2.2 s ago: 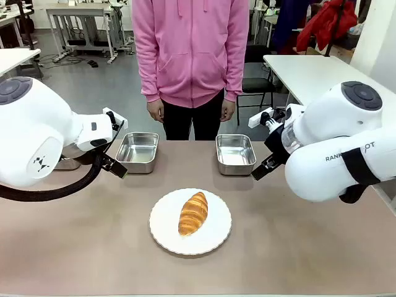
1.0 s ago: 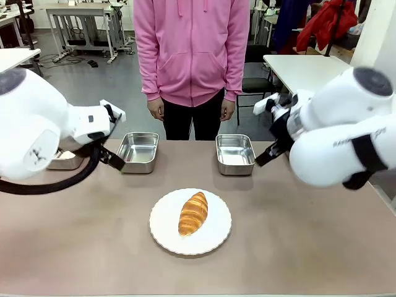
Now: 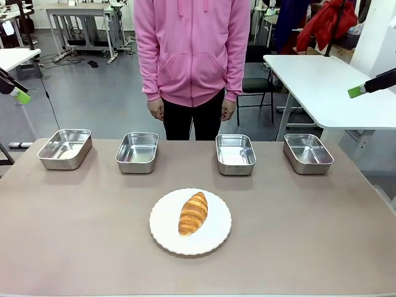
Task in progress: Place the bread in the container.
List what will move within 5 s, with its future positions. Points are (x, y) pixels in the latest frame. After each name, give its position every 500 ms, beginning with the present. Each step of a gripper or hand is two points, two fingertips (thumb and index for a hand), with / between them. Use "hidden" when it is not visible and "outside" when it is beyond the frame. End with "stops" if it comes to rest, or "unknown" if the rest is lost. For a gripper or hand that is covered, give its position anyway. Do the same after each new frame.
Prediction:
robot's left gripper: (31, 103)/(29, 94) (32, 103)/(31, 94) (0, 77)/outside outside stops
robot's right gripper: (363, 89)/(349, 93) (361, 92)/(346, 98) (376, 73)/(360, 76) (383, 72)/(367, 75) stops

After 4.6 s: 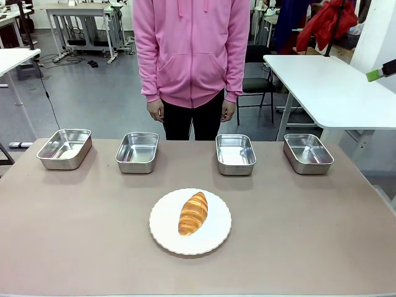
hand on the left: (162, 118)/(162, 123) (162, 118)/(162, 123) (163, 117)/(163, 121) (168, 116)/(168, 121) (173, 116)/(173, 121) (176, 115)/(177, 120) (165, 117)/(165, 122) (157, 118)/(157, 123) stops
hand on the right: (223, 118)/(223, 123) (223, 118)/(223, 123) (226, 121)/(237, 127) (225, 125)/(234, 131) (223, 129)/(231, 135) (223, 131)/(231, 135) (224, 131)/(231, 135) (223, 130)/(231, 135) stops
robot's right gripper: (385, 74)/(368, 76) (385, 74)/(368, 76) (385, 74)/(368, 76) (385, 74)/(368, 76) (385, 74)/(368, 76) (385, 74)/(368, 76) (373, 67)/(355, 71) (314, 75)/(285, 80) (280, 126)/(242, 127) (274, 133)/(236, 134) (259, 147)/(222, 148)

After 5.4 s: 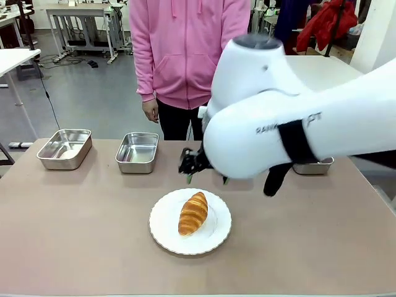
croissant: (193, 213) (193, 213) (193, 213) (193, 213) (193, 213) (193, 213) (193, 213) (193, 213) (192, 212) (201, 183) (222, 146)
robot's right gripper: (224, 183)/(190, 180) (213, 212)/(178, 207) (212, 218)/(180, 211) (212, 217)/(181, 208) (212, 217)/(183, 206) (206, 222)/(177, 211) (205, 222)/(179, 213) (204, 221)/(183, 213) (201, 219)/(187, 214) (204, 181)/(191, 176) (227, 140)/(214, 137)

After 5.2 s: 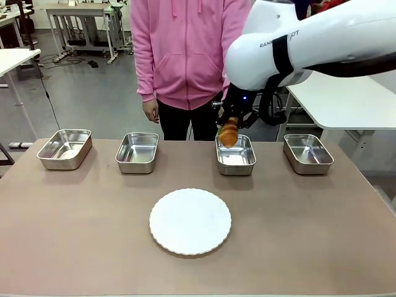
croissant: (230, 132) (235, 136) (235, 137) (236, 145) (235, 150) (237, 156) stops
hand on the right: (222, 126)/(230, 132) (221, 124)/(228, 130) (221, 123)/(228, 129) (220, 122)/(226, 127) (221, 122)/(226, 127) (221, 121)/(225, 126) (221, 122)/(225, 127) (216, 123)/(221, 127) (219, 118)/(221, 121) (220, 115)/(220, 119) (222, 115)/(222, 119)
robot's right gripper: (234, 136)/(221, 134) (237, 140)/(224, 138) (238, 140)/(226, 139) (238, 149)/(226, 149) (243, 148)/(225, 148) (249, 144)/(224, 144) (249, 145)/(224, 145) (249, 145)/(224, 145) (256, 126)/(229, 125) (286, 129)/(254, 126) (300, 148)/(265, 147)

